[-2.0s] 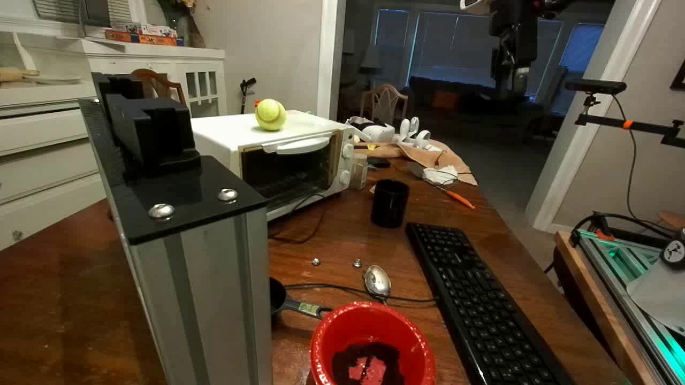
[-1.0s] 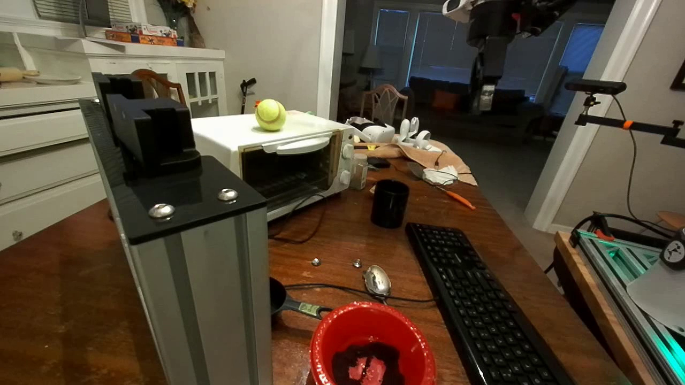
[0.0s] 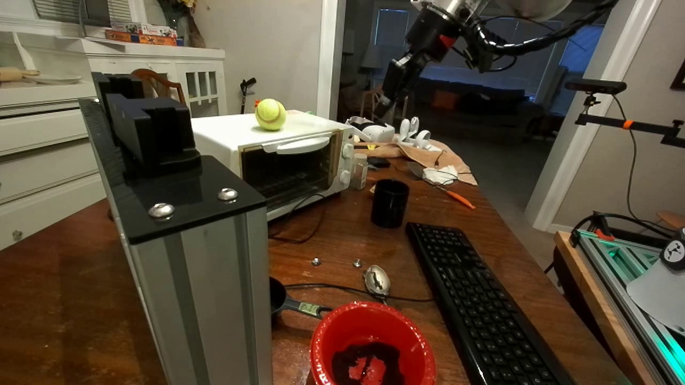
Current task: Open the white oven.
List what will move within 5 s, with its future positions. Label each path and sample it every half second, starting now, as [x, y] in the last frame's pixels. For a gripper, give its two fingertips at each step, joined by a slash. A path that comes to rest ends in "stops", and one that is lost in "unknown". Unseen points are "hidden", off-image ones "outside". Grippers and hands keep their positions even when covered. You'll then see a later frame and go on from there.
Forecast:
glass oven door with white handle: [291, 169] [291, 169] [291, 169] [291, 169] [291, 169] [292, 169] [292, 170] [293, 170] [296, 173] [302, 179] [308, 187]
gripper: [378, 117]/[378, 117] [359, 122]/[359, 122] [352, 124]/[351, 124] [345, 122]/[345, 122] [327, 122]/[326, 122] [317, 130]/[317, 130] [316, 133]/[316, 133] [318, 137]/[317, 137] [323, 141]/[323, 141] [334, 153]/[334, 153] [346, 169]/[346, 169]

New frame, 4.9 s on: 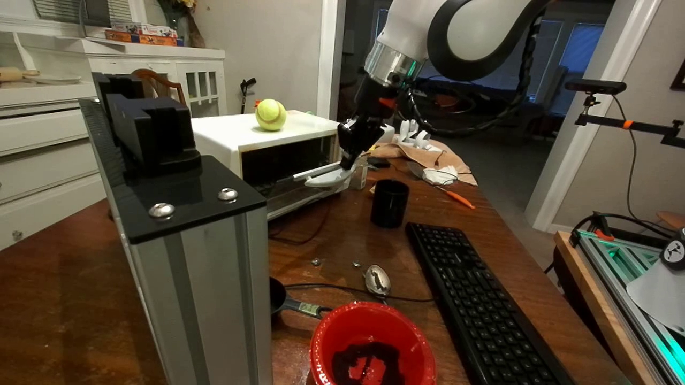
glass oven door with white handle: [307, 186] [314, 196] [318, 205] [319, 211] [319, 212] [319, 219] stops
gripper: [345, 167]/[345, 167] [357, 187]/[356, 187] [365, 206]/[365, 206] [370, 217]/[370, 217] [371, 218]/[371, 218] [371, 201]/[371, 201] [369, 184]/[369, 184] [367, 192]/[367, 192] [374, 195]/[374, 195] [377, 194]/[377, 194] [380, 193]/[379, 193]

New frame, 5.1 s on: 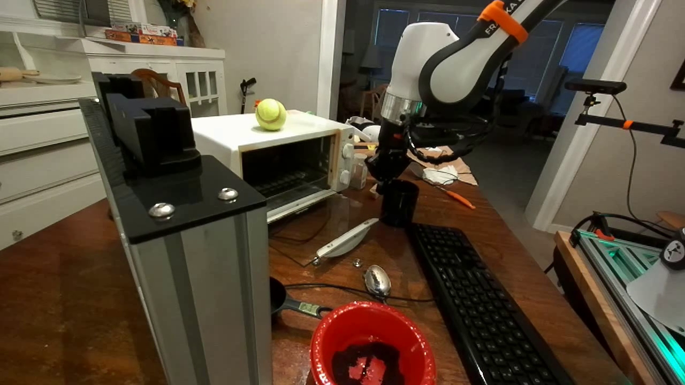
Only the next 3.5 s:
gripper: [380, 193]/[380, 193] [384, 192]/[384, 192] [389, 191]/[389, 191] [393, 190]/[393, 190] [379, 187]/[379, 187] [375, 164]/[362, 165] [380, 129]/[356, 129] [380, 127]/[356, 127]

